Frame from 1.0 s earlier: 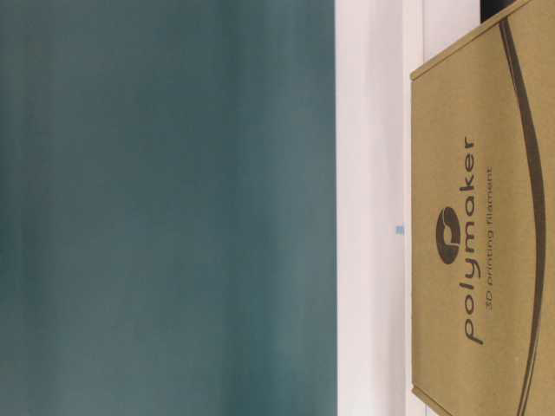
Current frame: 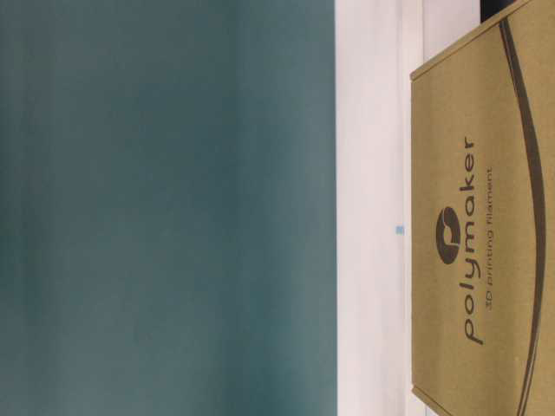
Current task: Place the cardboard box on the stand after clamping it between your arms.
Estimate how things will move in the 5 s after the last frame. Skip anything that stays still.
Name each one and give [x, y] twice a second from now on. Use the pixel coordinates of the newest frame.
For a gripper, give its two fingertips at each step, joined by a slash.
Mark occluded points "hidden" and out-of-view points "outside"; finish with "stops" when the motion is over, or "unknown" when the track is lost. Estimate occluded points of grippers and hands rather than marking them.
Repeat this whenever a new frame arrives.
Polymaker cardboard box: [503, 227] [503, 227] [503, 228] [503, 230] [460, 233] [389, 235] [317, 238] [321, 231] [336, 230] [340, 238] [341, 241]
left gripper: outside outside outside outside outside outside outside outside [334, 367]/[338, 374] [330, 373]/[335, 380] [313, 377]/[318, 384]
right gripper: outside outside [536, 45]/[542, 30] [537, 49]/[544, 35] [489, 58]/[495, 42] [408, 68]/[415, 51] [328, 78]/[335, 59] [329, 87]/[335, 74] [343, 95]/[348, 87] [341, 101]/[347, 95] [323, 102]/[330, 94]

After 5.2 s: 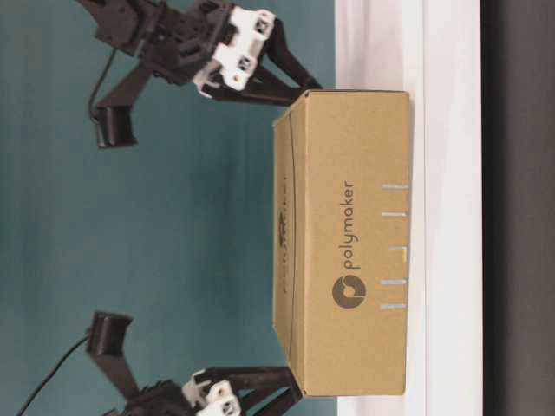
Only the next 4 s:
right gripper: [317, 102]/[323, 94] [242, 64]/[250, 56] [154, 37]/[161, 33] outside outside outside outside outside outside

